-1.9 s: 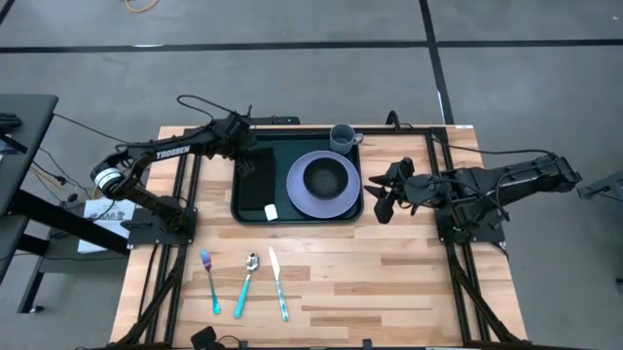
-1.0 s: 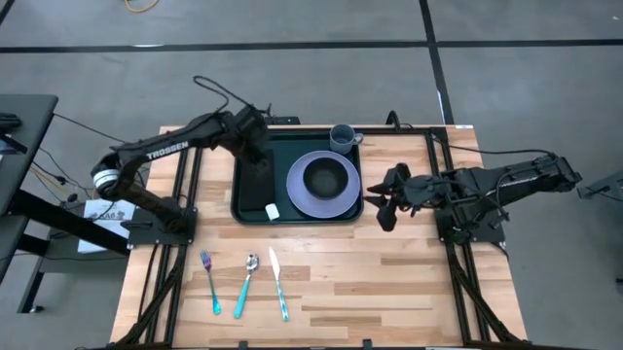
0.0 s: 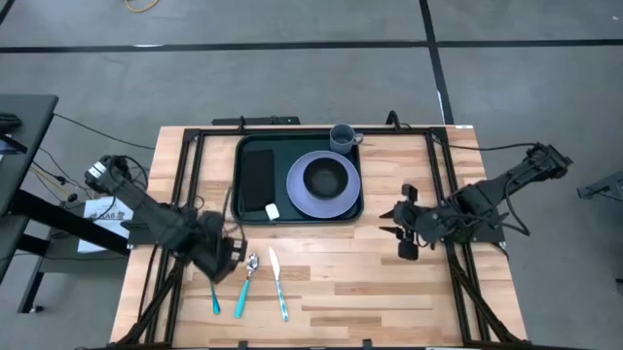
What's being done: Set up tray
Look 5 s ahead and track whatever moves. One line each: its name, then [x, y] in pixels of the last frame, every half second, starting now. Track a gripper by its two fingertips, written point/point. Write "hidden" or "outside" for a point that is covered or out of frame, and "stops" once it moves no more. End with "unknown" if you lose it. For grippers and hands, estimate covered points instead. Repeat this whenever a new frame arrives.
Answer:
iridescent fork: [210, 282] [210, 282] [210, 282] [210, 282] [210, 282] [211, 282] [212, 282] [212, 283] hidden [239, 203] [244, 187]
robot's left gripper: [221, 247]/[230, 248] [208, 278]/[217, 280] [206, 274]/[215, 275] [202, 275]/[211, 276] [205, 276]/[214, 277] [208, 278]/[216, 279] [213, 277]/[213, 277] [224, 273]/[224, 273] [235, 241]/[235, 241] [237, 192]/[237, 192] [248, 177]/[248, 177]
robot's right gripper: [379, 227]/[380, 218] [378, 237]/[378, 227] [377, 237]/[377, 227] [376, 236]/[375, 227] [376, 236]/[375, 227] [376, 236]/[375, 227] [375, 236]/[375, 226] [373, 229]/[374, 220] [372, 227]/[373, 218] [370, 224]/[371, 215] [364, 205]/[367, 197]

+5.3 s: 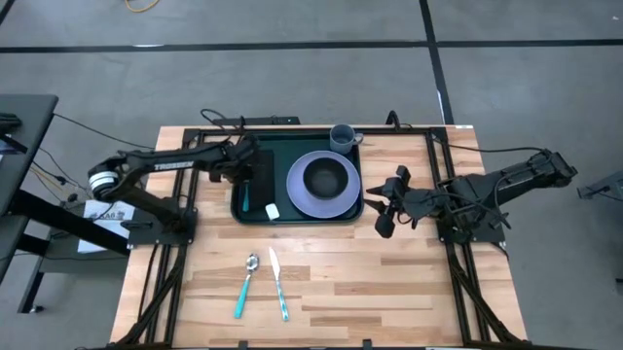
spoon with teal handle: [245, 285] [245, 285] [245, 285] [245, 285] [245, 285] [245, 285] [245, 285] [245, 285] [244, 284] [242, 283] [254, 259]
robot's left gripper: [248, 178]/[248, 178] [248, 174]/[249, 174] [247, 173]/[249, 173] [258, 184]/[260, 185] [257, 222]/[261, 224] [247, 252]/[253, 255] [238, 284]/[246, 286] [240, 293]/[248, 295] [239, 292]/[247, 294] [242, 291]/[244, 291] [255, 268]/[257, 268]

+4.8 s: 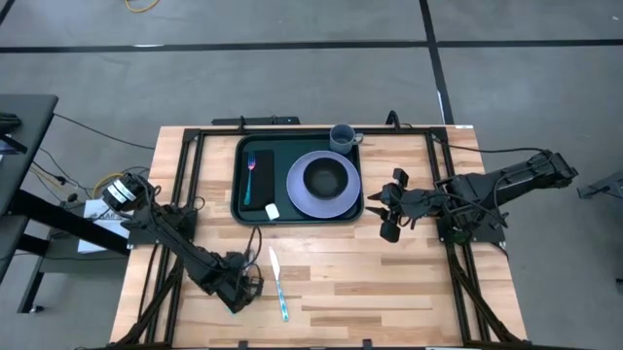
spoon with teal handle: [241, 282] [256, 229] [255, 186] [256, 176] stops
robot's left gripper: [246, 285]/[248, 286] [256, 236]/[258, 236] [255, 186]/[257, 186] [257, 186]/[259, 186] [258, 184]/[260, 183] [253, 179]/[264, 178] [271, 200]/[277, 200] [270, 271]/[279, 270] [275, 290]/[286, 290] [272, 286]/[283, 286] [272, 285]/[283, 284]

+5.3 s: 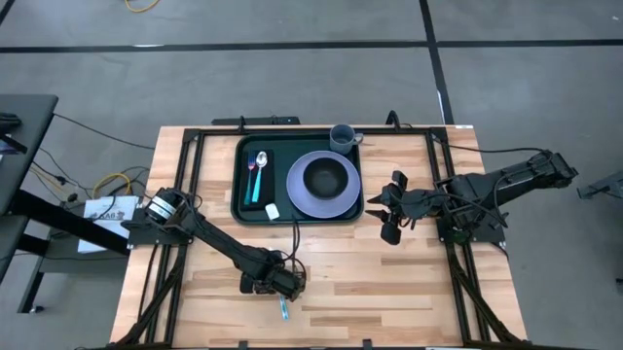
knife with light blue handle: [278, 283] [277, 282] [274, 275] [271, 239] [269, 189] [268, 173] stops
robot's left gripper: [274, 287]/[285, 287] [276, 287]/[277, 287] [269, 279]/[269, 279] [267, 245]/[267, 245] [267, 186]/[268, 186] [269, 177]/[269, 177] [268, 182]/[268, 182] [264, 179]/[267, 179] [268, 175]/[273, 175] [281, 153]/[286, 155] [270, 146]/[275, 149]
robot's right gripper: [366, 211]/[367, 203] [366, 211]/[367, 203] [366, 211]/[367, 203] [366, 211]/[367, 202] [366, 211]/[367, 202] [366, 209]/[367, 201] [366, 209]/[367, 201] [366, 209]/[367, 201] [366, 208]/[367, 200] [381, 224]/[379, 215] [385, 230]/[382, 221]

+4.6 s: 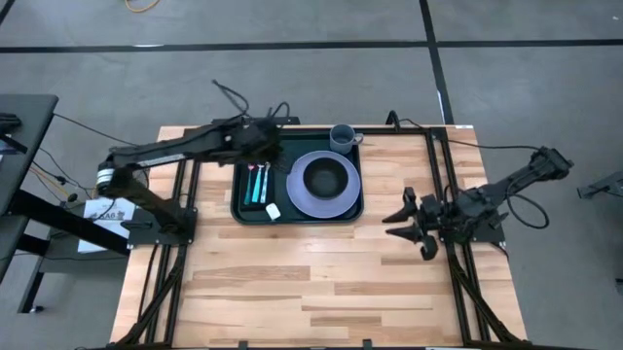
robot's left gripper: [280, 150]/[284, 152] [269, 147]/[274, 150] [271, 150]/[275, 153] [272, 153]/[276, 156] [273, 159]/[277, 162] [283, 185]/[285, 190] [271, 235]/[269, 240] [234, 242]/[231, 248] [233, 231]/[230, 237] [237, 211]/[237, 217] [238, 217]/[238, 223]
robot's right gripper: [385, 229]/[382, 220] [383, 225]/[380, 216] [381, 205]/[380, 197] [388, 204]/[387, 196] stops

